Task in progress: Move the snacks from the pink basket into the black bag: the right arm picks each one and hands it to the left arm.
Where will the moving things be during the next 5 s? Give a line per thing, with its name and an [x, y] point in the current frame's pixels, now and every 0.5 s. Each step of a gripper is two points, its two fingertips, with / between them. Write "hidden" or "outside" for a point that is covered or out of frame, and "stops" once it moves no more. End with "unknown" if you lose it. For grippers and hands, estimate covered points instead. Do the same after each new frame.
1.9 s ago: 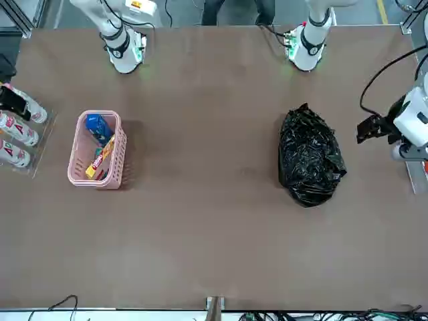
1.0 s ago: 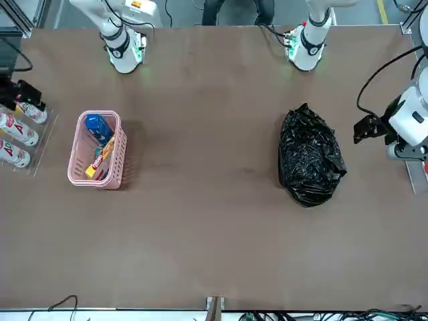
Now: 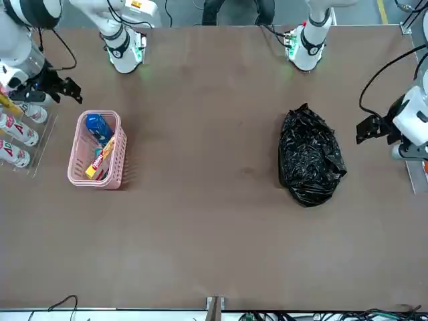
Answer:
left gripper: [81, 103]/[80, 98] [89, 112]/[88, 107] [94, 119]/[94, 113] [96, 124]/[97, 117] [95, 127]/[97, 120] [96, 127]/[98, 120] [98, 126]/[100, 120] stops

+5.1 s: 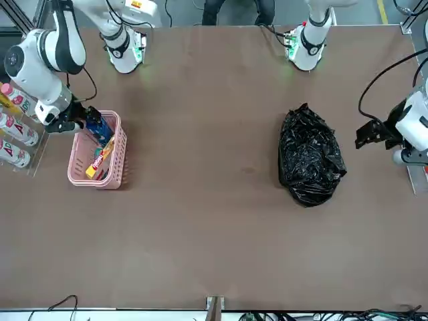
blue snack box: [100, 130] [100, 131] [100, 131] [100, 131] [100, 131] [100, 131] [100, 131] [100, 131] [99, 130] [98, 128] [91, 124]
left gripper: [98, 124]/[101, 118] [98, 126]/[102, 119] [98, 128]/[104, 120] [99, 128]/[105, 122] [99, 128]/[106, 122] [99, 129]/[105, 123] [99, 129]/[105, 123] [99, 130]/[104, 124] [97, 128]/[103, 123] [95, 126]/[101, 120] [87, 122]/[93, 116]

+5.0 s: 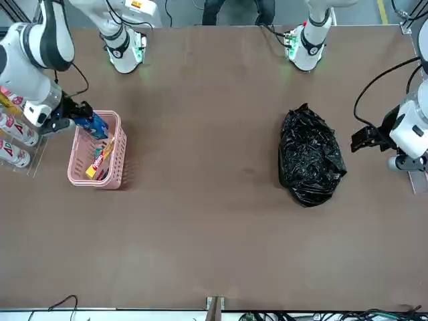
blue snack box: [91, 124] [82, 120] [97, 118] [113, 116] [136, 119] [164, 124] [191, 125] [212, 128] [224, 128] [228, 122] [230, 119]
left gripper: [87, 122]/[93, 116] [78, 116]/[84, 110] [91, 116]/[94, 110] [104, 116]/[104, 110] [126, 119]/[125, 114] [153, 124]/[152, 119] [179, 124]/[178, 119] [200, 127]/[198, 123] [212, 126]/[209, 125] [218, 119]/[213, 124] [222, 117]/[216, 122]
right gripper: [352, 152]/[351, 146] [352, 152]/[351, 146] [343, 158]/[341, 152] [333, 164]/[330, 158] [311, 164]/[308, 156] [281, 158]/[278, 151] [261, 158]/[257, 150] [261, 154]/[254, 146] [263, 150]/[257, 143] [256, 153]/[250, 145] [246, 150]/[241, 142]

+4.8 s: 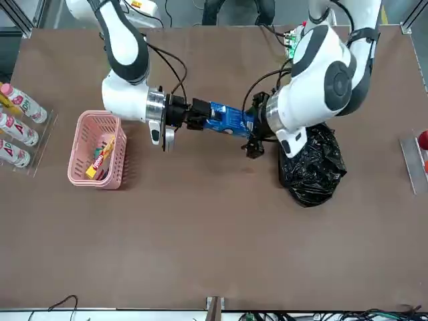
blue snack box: [229, 120] [230, 118] [230, 116] [235, 116] [259, 123] [282, 130] [306, 145] [310, 156] [307, 160] stops
left gripper: [221, 117]/[215, 122] [222, 116]/[216, 121] [223, 115]/[217, 120] [223, 115]/[217, 121] [218, 120]/[210, 129] [212, 124]/[203, 137] [186, 136]/[175, 150] [148, 138]/[133, 150] [124, 134]/[107, 143] [114, 136]/[102, 142] [108, 142]/[104, 144]
right gripper: [247, 154]/[242, 147] [244, 143]/[240, 135] [240, 132]/[237, 123] [241, 124]/[240, 114] [265, 130]/[265, 122] [289, 137]/[290, 129] [312, 150]/[313, 143] [316, 160]/[317, 153] [318, 168]/[319, 153] [328, 169]/[328, 154] [343, 158]/[340, 152]

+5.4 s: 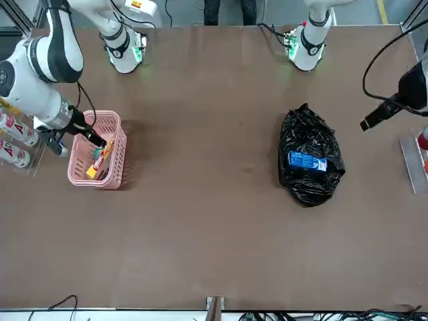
left gripper: [106, 144]/[103, 146] [107, 146]/[103, 150] [106, 148]/[102, 151] [103, 150]/[98, 153] [102, 152]/[97, 154] [101, 153]/[96, 156] [93, 158]/[87, 161] [99, 162]/[92, 166] [103, 167]/[96, 171] [105, 171]/[98, 175] [107, 174]/[100, 177]
right gripper: [364, 130]/[360, 124] [360, 110]/[358, 103] [359, 111]/[357, 104] [357, 113]/[355, 106] [350, 115]/[349, 108] [345, 116]/[344, 110] [345, 119]/[344, 112] stops

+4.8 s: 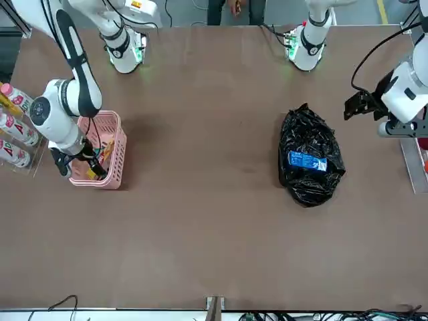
long yellow snack box: [102, 159] [102, 159] [102, 159] [102, 159] [102, 159] [101, 158] [101, 155] [98, 146] [94, 139] [85, 135] [96, 135]
left gripper: [107, 173]/[100, 177] [108, 175]/[100, 178] [107, 175]/[100, 179] [107, 175]/[100, 179] [106, 174]/[100, 177] [105, 173]/[100, 177] [104, 171]/[99, 174] [100, 162]/[95, 166] [94, 156]/[89, 160] [84, 154]/[78, 158] [90, 153]/[85, 158]

